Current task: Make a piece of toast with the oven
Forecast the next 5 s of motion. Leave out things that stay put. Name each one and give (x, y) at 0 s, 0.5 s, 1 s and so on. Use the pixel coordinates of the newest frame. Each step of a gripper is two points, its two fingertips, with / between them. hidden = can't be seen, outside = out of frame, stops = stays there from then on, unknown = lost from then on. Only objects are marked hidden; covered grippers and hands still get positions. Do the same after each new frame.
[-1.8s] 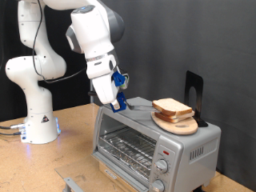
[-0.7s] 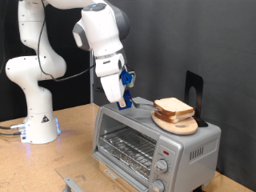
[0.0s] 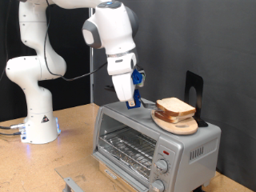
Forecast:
slice of white bread: (176, 107) (178, 107) (181, 107) (181, 105) (171, 99) (160, 98) (135, 98) (114, 101) (104, 115) (94, 129) (102, 134)
spatula with blue grip block: (138, 99) (144, 99) (149, 100) (148, 100) (139, 96) (128, 95) (103, 96) (82, 99) (73, 111) (63, 124) (71, 128)
gripper: (133, 104)/(134, 99) (140, 103)/(141, 98) (145, 104)/(146, 99) (144, 105)/(145, 101) (130, 99)/(132, 94) (124, 99)/(125, 94) (97, 101)/(100, 96) (74, 102)/(77, 96) (66, 104)/(70, 99) (57, 128)/(62, 123) (55, 147)/(60, 141)

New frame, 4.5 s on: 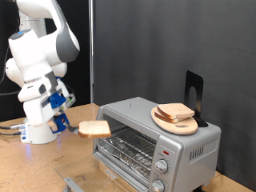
slice of white bread: (94, 129) (102, 134) (109, 138) (116, 143) (127, 141) (130, 142) (130, 142) (132, 141) (134, 141) stops
spatula with blue grip block: (63, 124) (71, 128) (78, 133) (86, 138) (98, 135) (102, 135) (100, 135) (98, 133) (96, 132) (92, 132) (86, 127)
gripper: (57, 128)/(62, 123) (55, 147)/(60, 141) (61, 146)/(65, 140) (80, 143)/(82, 137) (96, 139)/(96, 134) (99, 138)/(99, 133) (92, 140)/(92, 134) (89, 137)/(90, 131) (93, 136)/(94, 130) (90, 136)/(90, 130) (74, 133)/(75, 128)

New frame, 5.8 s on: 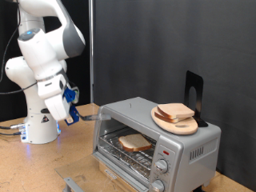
spatula with blue grip block: (76, 115) (78, 100) (91, 93) (112, 85) (128, 85) (136, 92) (138, 100) stops
gripper: (71, 120)/(72, 114) (73, 103)/(74, 99) (85, 98)/(86, 93) (109, 89)/(109, 85) (127, 86)/(126, 83) (133, 96)/(131, 93) (134, 103)/(133, 99) (135, 106)/(132, 98) (136, 104)/(133, 97) (135, 98)/(133, 91) (136, 92)/(134, 86)

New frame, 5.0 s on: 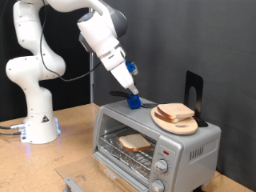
gripper: (136, 92)/(134, 86) (129, 77)/(127, 70) (121, 71)/(120, 64) (118, 70)/(116, 64) (103, 67)/(100, 60) (84, 65)/(85, 58) (53, 71)/(58, 63) (43, 73)/(47, 62) (32, 92)/(40, 81) (41, 92)/(46, 73) (45, 93)/(48, 70)

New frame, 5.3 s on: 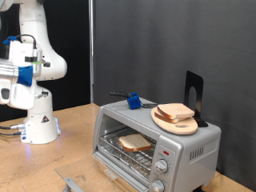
glass toaster oven door: (98, 179) (98, 179) (98, 179) (98, 179) (98, 179) (98, 179) (98, 179) (98, 179) (100, 174) (105, 162) (113, 153)
gripper: (47, 92)/(49, 68) (43, 104)/(46, 77) (41, 112)/(44, 85) (39, 123)/(45, 97) (38, 154)/(48, 130) (28, 180)/(41, 157) (37, 186)/(50, 164) (57, 180)/(67, 158) (68, 164)/(74, 141) (74, 144)/(77, 120) (86, 128)/(87, 104)

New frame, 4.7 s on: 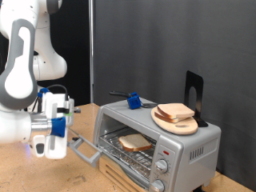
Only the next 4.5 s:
glass toaster oven door: (106, 158) (118, 150) (124, 145) stops
gripper: (78, 137)/(80, 113) (93, 122)/(93, 98) (103, 115)/(104, 92) (87, 117)/(90, 94) (84, 117)/(85, 93) (87, 132)/(91, 105) (91, 140)/(97, 112) (99, 164)/(109, 134) (97, 154)/(108, 129) (103, 154)/(110, 127)

